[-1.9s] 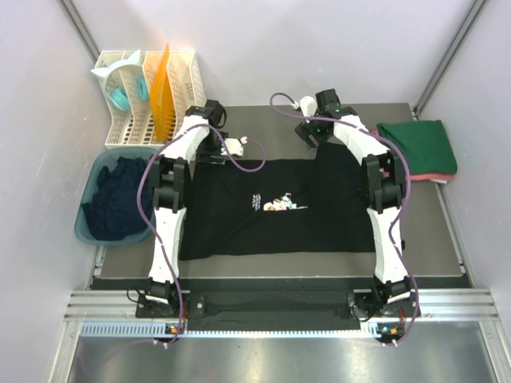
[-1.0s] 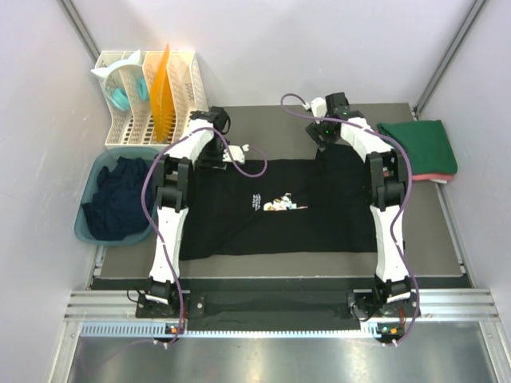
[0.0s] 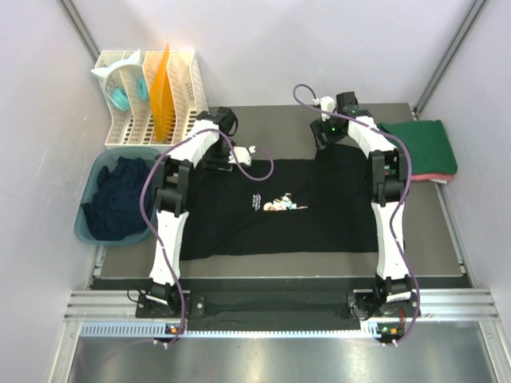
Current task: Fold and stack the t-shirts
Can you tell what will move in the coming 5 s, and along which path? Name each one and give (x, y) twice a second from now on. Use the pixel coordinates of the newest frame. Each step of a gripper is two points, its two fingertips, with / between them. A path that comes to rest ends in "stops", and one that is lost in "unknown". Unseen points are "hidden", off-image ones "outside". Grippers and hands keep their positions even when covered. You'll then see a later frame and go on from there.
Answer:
robot's left gripper: (209, 159)/(207, 172) (205, 158)/(203, 171) (206, 163)/(205, 176) (207, 164)/(206, 177) (205, 164)/(205, 166) (206, 162)/(206, 162) (205, 152)/(205, 152) (199, 156)/(199, 156) (194, 165)/(194, 165) (191, 178)/(191, 178) (190, 185)/(190, 185)
robot's right gripper: (317, 147)/(332, 139) (322, 146)/(328, 142) (333, 147)/(334, 147) (344, 137)/(345, 136) (344, 136)/(345, 135) (347, 134)/(348, 134) (357, 128)/(357, 128) (372, 128)/(372, 128) (381, 168)/(382, 167) (386, 177)/(387, 176) (382, 193)/(382, 193)

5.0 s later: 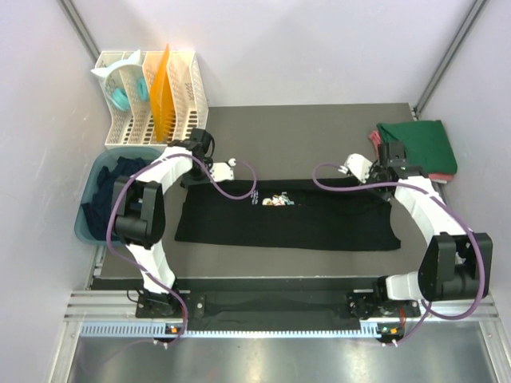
robot's left gripper: (190, 185)/(190, 185) (189, 189)/(189, 189) (188, 195)/(188, 195) (186, 194)/(186, 200) (186, 175)/(187, 186) (189, 167)/(191, 178) (195, 168)/(197, 178) (197, 169)/(199, 180) (194, 167)/(197, 178) (196, 171)/(198, 182) (196, 173)/(198, 183)
robot's right gripper: (382, 192)/(382, 191) (376, 207)/(376, 206) (377, 210)/(377, 209) (376, 224)/(378, 213) (369, 219)/(374, 198) (348, 205)/(351, 194) (347, 197)/(350, 189) (346, 200)/(348, 193) (347, 204)/(349, 198) (342, 204)/(344, 200) (339, 197)/(339, 197)

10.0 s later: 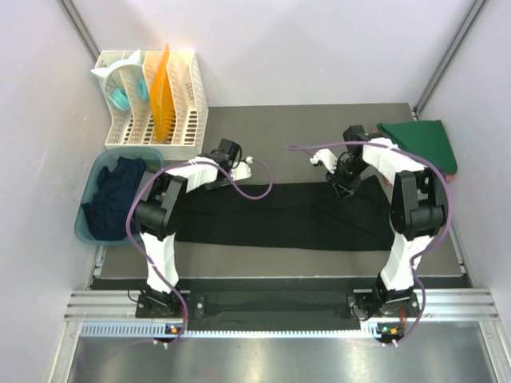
robot's right gripper: (340, 198)/(342, 195) (339, 198)/(340, 196) (340, 197)/(340, 197) (339, 199)/(341, 194) (339, 197)/(341, 191) (339, 197)/(340, 195) (340, 196)/(340, 195) (338, 204)/(338, 203) (332, 226)/(331, 226) (323, 238)/(323, 234) (329, 219)/(330, 210)

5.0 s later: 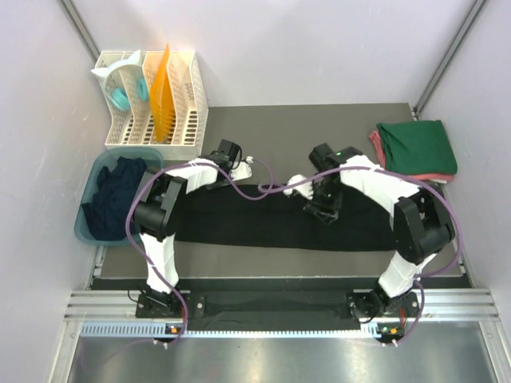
black t-shirt: (289, 216) (289, 215) (288, 214) (287, 212) (286, 209) (285, 203) (280, 197) (276, 186) (274, 183) stops
robot's left gripper: (205, 173)/(208, 183) (205, 171)/(207, 181) (197, 181)/(198, 188) (176, 175)/(182, 187) (167, 163)/(175, 173) (165, 150)/(173, 161) (161, 146)/(169, 157) (159, 145)/(168, 156) (154, 145)/(163, 156) (150, 145)/(158, 155) (142, 143)/(155, 154)
robot's right gripper: (327, 222)/(328, 213) (351, 199)/(351, 199) (353, 197)/(354, 196) (354, 191)/(354, 190) (353, 190)/(353, 190) (346, 171)/(347, 171) (334, 151)/(334, 151) (326, 140)/(326, 140) (304, 132)/(304, 132) (291, 126)/(291, 125) (311, 127)/(323, 109)

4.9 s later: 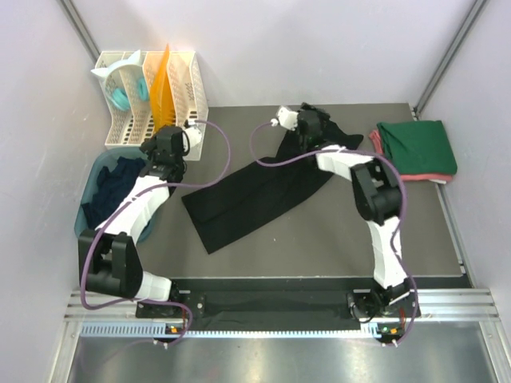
black t-shirt: (273, 180) (273, 181) (273, 181) (273, 181) (281, 187) (294, 204) (304, 207) stops
robot's left gripper: (144, 144)/(156, 155) (100, 147)/(116, 154) (94, 155)/(110, 161) (96, 153)/(112, 160) (100, 145)/(116, 152) (99, 131)/(114, 140) (93, 125)/(109, 133) (95, 128)/(111, 137) (95, 129)/(111, 137) (95, 128)/(111, 137) (100, 127)/(116, 136)
robot's right gripper: (311, 128)/(322, 110) (282, 201)/(281, 178) (251, 249)/(242, 229) (229, 237)/(225, 228) (245, 249)/(245, 248) (295, 278)/(295, 277) (317, 283)/(316, 283) (305, 273)/(305, 273) (302, 260)/(302, 259) (320, 277)/(307, 256) (288, 275)/(277, 248)

